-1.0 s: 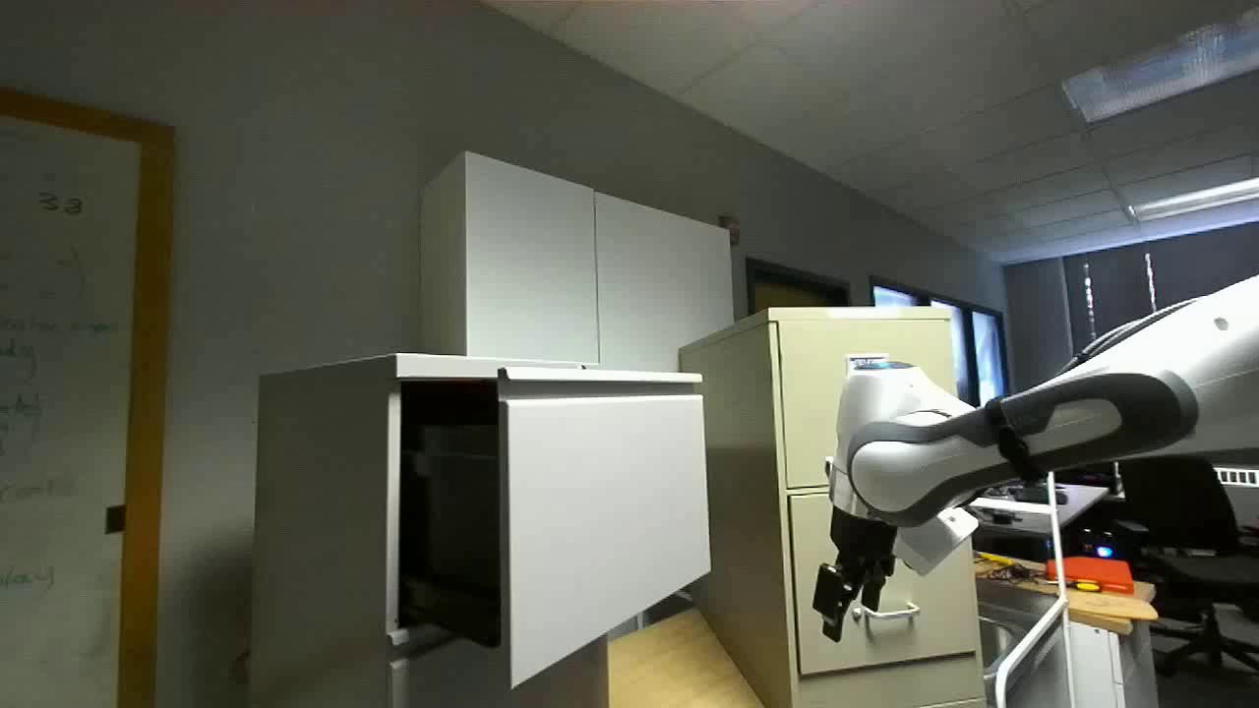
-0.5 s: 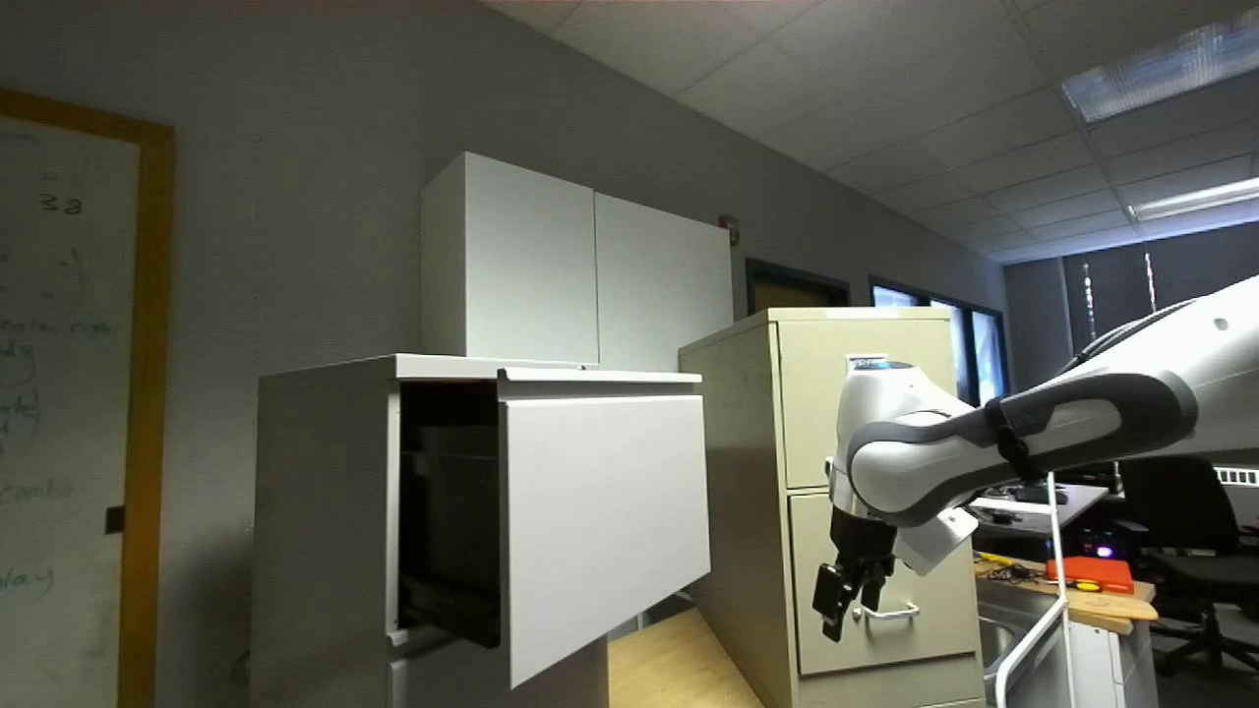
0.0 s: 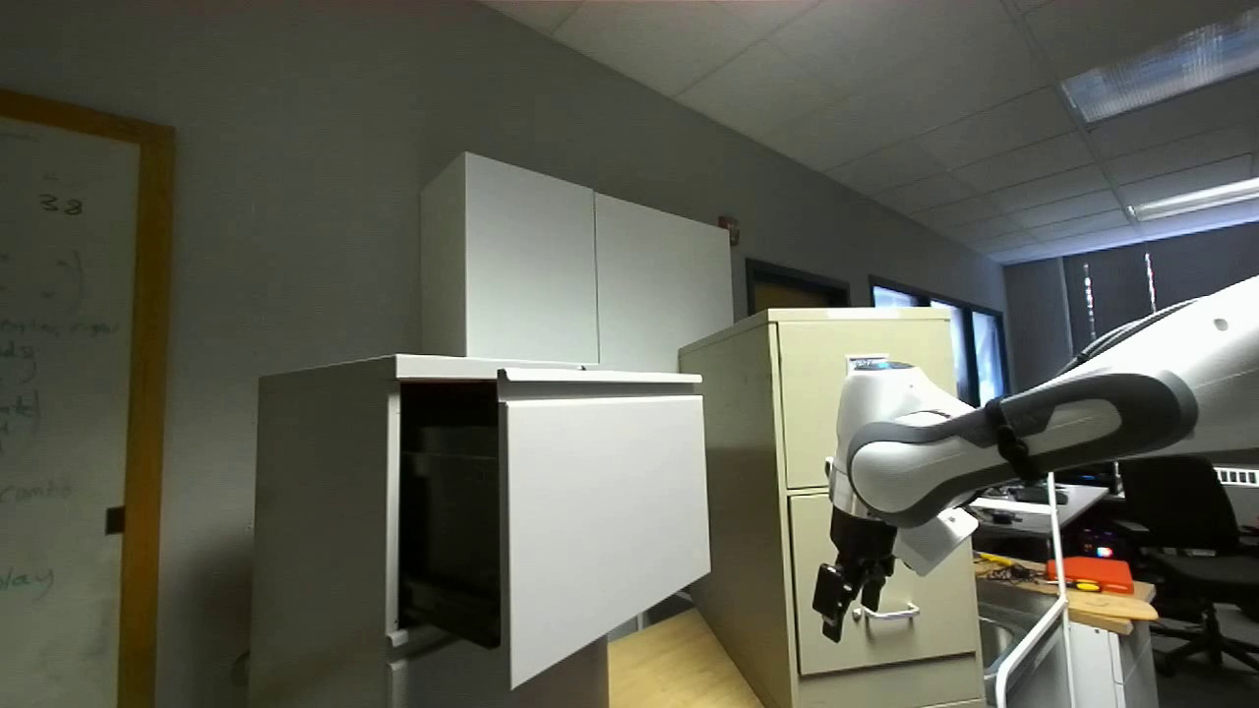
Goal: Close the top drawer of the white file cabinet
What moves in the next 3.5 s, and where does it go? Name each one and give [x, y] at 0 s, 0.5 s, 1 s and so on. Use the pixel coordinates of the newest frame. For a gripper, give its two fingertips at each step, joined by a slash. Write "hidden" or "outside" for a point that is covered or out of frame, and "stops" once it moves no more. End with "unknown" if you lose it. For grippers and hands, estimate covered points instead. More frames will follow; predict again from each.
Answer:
white cabinet drawer: [557, 515] [557, 515] [557, 515] [557, 515] [557, 515] [551, 513] [537, 509] [519, 504]
gripper: [868, 610]/[833, 639] [860, 608]/[826, 637] [794, 574]/[766, 600] [709, 516]/[699, 524] [652, 478]/[649, 479] [606, 463]/[603, 464] [567, 457]/[564, 458] [517, 452]/[514, 452]

